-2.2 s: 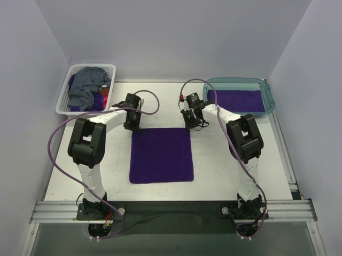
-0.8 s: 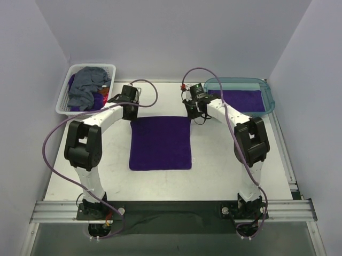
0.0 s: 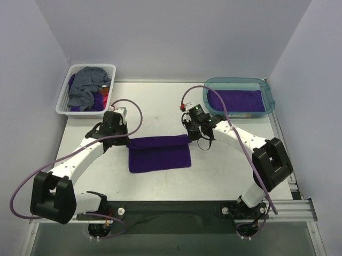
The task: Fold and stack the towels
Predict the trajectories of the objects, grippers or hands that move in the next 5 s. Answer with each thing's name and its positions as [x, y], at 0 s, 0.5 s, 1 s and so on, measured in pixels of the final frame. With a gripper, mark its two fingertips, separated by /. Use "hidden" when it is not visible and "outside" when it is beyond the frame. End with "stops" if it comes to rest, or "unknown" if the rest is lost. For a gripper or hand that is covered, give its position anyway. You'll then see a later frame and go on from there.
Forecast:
robot's left gripper: [128, 141]/[129, 140] [128, 149]/[129, 149] [128, 154]/[129, 154] [128, 154]/[129, 154] [127, 152]/[128, 152] [123, 160]/[134, 157] [127, 150]/[139, 147] [133, 169]/[142, 167] [129, 170]/[143, 166] [131, 150]/[140, 147] [133, 143]/[141, 139]
robot's right gripper: [189, 136]/[189, 136] [190, 142]/[190, 142] [189, 150]/[189, 150] [189, 151]/[189, 151] [189, 148]/[190, 148] [188, 155]/[191, 154] [181, 142]/[185, 141] [183, 160]/[185, 160] [185, 161]/[188, 161] [178, 142]/[182, 142] [183, 132]/[186, 133]

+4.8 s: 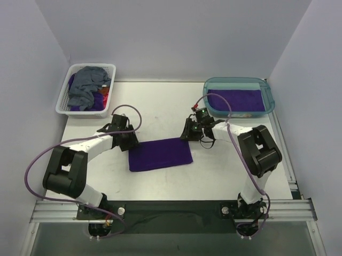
purple towel: [160, 154] [162, 149] [163, 149] [168, 147] [174, 145] [176, 144] [174, 143] [163, 140] [158, 139] stops
robot's left gripper: [132, 148]/[140, 145] [134, 137]/[145, 130] [141, 164]/[148, 160] [138, 166]/[142, 163] [136, 157]/[144, 151] [149, 132]/[157, 127] [148, 136]/[155, 131] [133, 133]/[144, 128] [162, 124]/[177, 126] [182, 141]/[192, 147] [185, 145]/[185, 145]
robot's right gripper: [181, 139]/[184, 139] [178, 127]/[189, 129] [162, 149]/[171, 150] [180, 150]/[186, 153] [182, 143]/[189, 147] [181, 125]/[188, 129] [189, 125]/[196, 130] [197, 125]/[208, 130] [212, 139]/[227, 145] [221, 146]/[237, 153] [219, 148]/[234, 154]

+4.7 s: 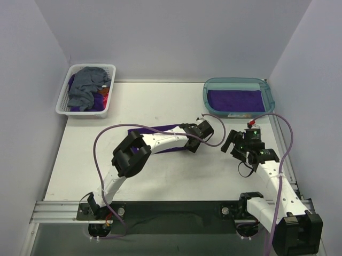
purple towel: [158, 139] [159, 140] [159, 141] [159, 141] [160, 142] [162, 142] [170, 131] [184, 112] [207, 96] [216, 96] [221, 96]
robot's left gripper: [182, 143]/[190, 147] [183, 146]/[183, 146] [181, 147]/[181, 147] [183, 144]/[183, 144] [183, 145]/[184, 145] [178, 144]/[190, 148] [141, 134]/[157, 132] [120, 143]/[135, 139] [120, 146]/[136, 142] stops
robot's right gripper: [221, 147]/[236, 154] [213, 145]/[227, 152] [192, 139]/[201, 150] [182, 134]/[188, 146] [179, 136]/[183, 143] [182, 141]/[182, 141] [186, 126]/[186, 126] [199, 94]/[199, 94] [222, 85]/[222, 85] [228, 88]/[229, 88] [238, 88]/[238, 88]

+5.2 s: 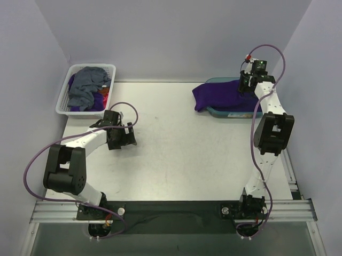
purple towel: [222, 95] [227, 96] [231, 97] [235, 97] [236, 97] [237, 97] [238, 99] stops
robot's right gripper: [239, 88]/[239, 88] [244, 89]/[244, 89] [248, 89]/[249, 89] [250, 87]/[251, 87] [251, 84]/[252, 84] [252, 83]/[253, 83] [251, 86]/[257, 86] [255, 89]/[268, 90] [232, 87]/[237, 89] [210, 102]/[212, 103] [206, 100]/[209, 101]

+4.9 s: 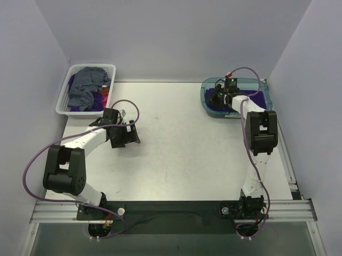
grey-blue towel: [87, 87] [87, 87] [87, 87] [87, 87] [87, 87] [88, 85] [107, 96] [141, 122] [148, 149] [150, 162] [150, 162]
robot's left gripper: [125, 146]/[140, 141] [122, 140]/[138, 136] [108, 116]/[126, 110] [86, 100]/[102, 90] [79, 104]/[88, 96] [84, 98]/[84, 98] [84, 34]/[84, 34] [142, 97]/[143, 97] [133, 165]/[145, 159] [128, 153]/[144, 150] [128, 135]/[141, 133]
robot's right gripper: [206, 100]/[208, 102] [224, 83]/[239, 89] [255, 117]/[275, 127] [242, 132]/[261, 139] [238, 134]/[257, 140] [237, 134]/[256, 139] [232, 135]/[250, 139] [224, 136]/[241, 136] [206, 144]/[220, 143] [176, 144]/[184, 142] [164, 145]/[169, 143]

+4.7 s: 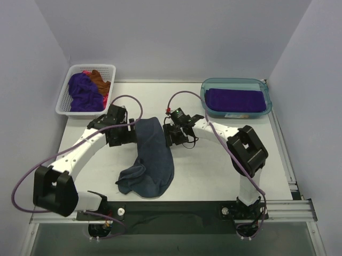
grey-blue towel: [150, 162] [150, 162] [152, 159] [159, 153] [153, 161] stops
robot's left gripper: [121, 144]/[137, 141] [131, 136]/[142, 134] [135, 133]/[135, 133] [129, 160]/[133, 160] [115, 161]/[129, 157] [123, 164]/[130, 161] [126, 160]/[126, 160] [128, 113]/[128, 113] [123, 151]/[123, 151] stops
robot's right gripper: [167, 145]/[174, 143] [163, 144]/[167, 143] [171, 139]/[171, 139] [174, 156]/[175, 156] [169, 147]/[175, 143] [151, 152]/[156, 149] [151, 154]/[151, 154] [166, 119]/[166, 118] [171, 155]/[176, 150] [169, 147]/[175, 143] [171, 153]/[173, 152]

